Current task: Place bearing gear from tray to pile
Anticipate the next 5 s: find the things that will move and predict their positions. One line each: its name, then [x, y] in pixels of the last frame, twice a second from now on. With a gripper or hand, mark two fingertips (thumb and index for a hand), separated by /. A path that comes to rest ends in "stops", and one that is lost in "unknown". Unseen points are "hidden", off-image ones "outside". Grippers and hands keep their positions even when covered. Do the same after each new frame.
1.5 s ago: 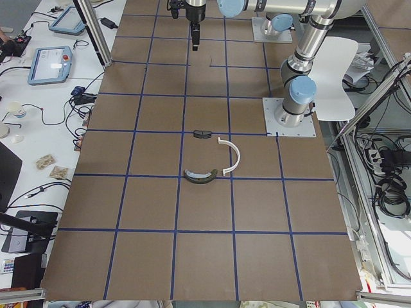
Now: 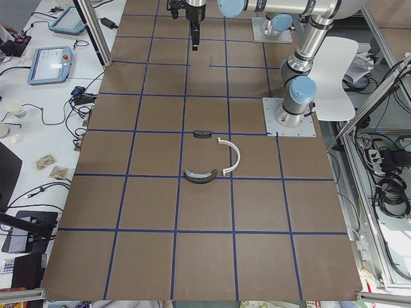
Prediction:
human hand: [12, 37]/[15, 38] [10, 34]/[14, 35] [10, 32]/[15, 32] [12, 32]/[18, 32] stops

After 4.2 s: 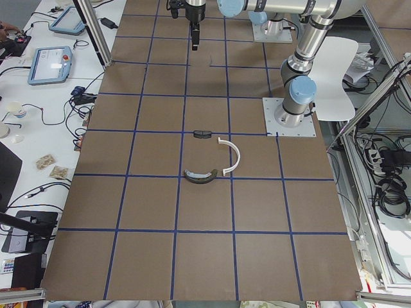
small black bearing gear: hidden hidden hidden hidden hidden hidden [184, 24] [186, 39] [189, 55] [191, 65] [191, 65]
robot's right gripper: outside outside outside outside outside outside [185, 22]/[183, 20] [191, 50]/[190, 47] [192, 61]/[191, 58] [186, 43]/[184, 36] [188, 4]/outside

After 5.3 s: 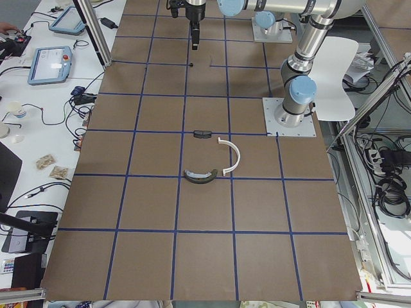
small black bearing gear: [191, 65] [191, 65] [191, 65] [191, 65] [191, 65] [191, 65] [191, 65] [190, 70] [186, 84] [185, 100] [188, 119]
robot's left gripper: [195, 50]/[193, 37] [193, 50]/[192, 36] [188, 49]/[187, 35] [188, 56]/[187, 44] [189, 65]/[189, 55] [191, 69]/[190, 60] [191, 68]/[191, 64] [191, 65]/[191, 63] [185, 78]/[186, 75] [186, 108]/[187, 105] [188, 133]/[190, 130]
robot's right gripper: outside outside outside outside outside outside outside outside outside [179, 15]/[179, 13] [184, 52]/[185, 50]

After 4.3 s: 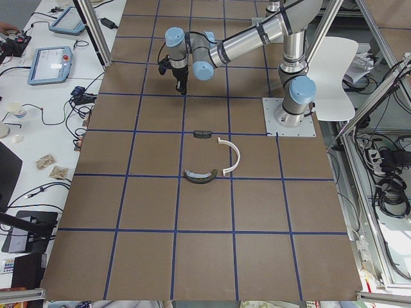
small black bearing gear: [184, 92] [187, 111] [190, 130] [192, 145] stops
small black bearing gear: hidden hidden hidden [182, 69] [182, 69] [182, 69] [182, 69] [182, 69] [182, 70] [179, 78] [177, 86]
human hand: [9, 34]/[20, 31] [10, 34]/[21, 31] [11, 34]/[22, 31] [12, 35]/[22, 32] [10, 38]/[18, 36] [8, 41]/[14, 40] stops
robot's left gripper: [184, 95]/[185, 91] [188, 124]/[189, 120] [190, 144]/[191, 140] [189, 146]/[191, 138] [173, 115]/[177, 103] [177, 81]/[178, 71] [183, 70]/[182, 61] [184, 71]/[183, 66] [182, 71]/[182, 68] [179, 69]/[179, 67] [176, 83]/[176, 80]
robot's right gripper: outside [183, 40]/[184, 38] [187, 60]/[187, 57] [185, 56]/[186, 49] [185, 24]/[185, 15] outside outside stops

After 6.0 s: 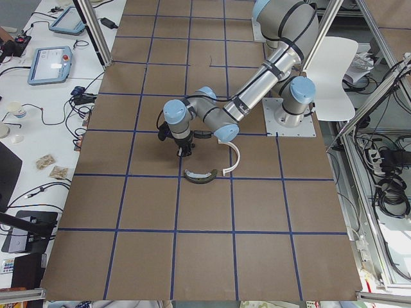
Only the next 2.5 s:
robot's left gripper: [187, 154]/[189, 151] [192, 157]/[194, 153] [188, 153]/[191, 144] [176, 124]/[180, 111] [173, 68]/[178, 55] [183, 44]/[187, 31]

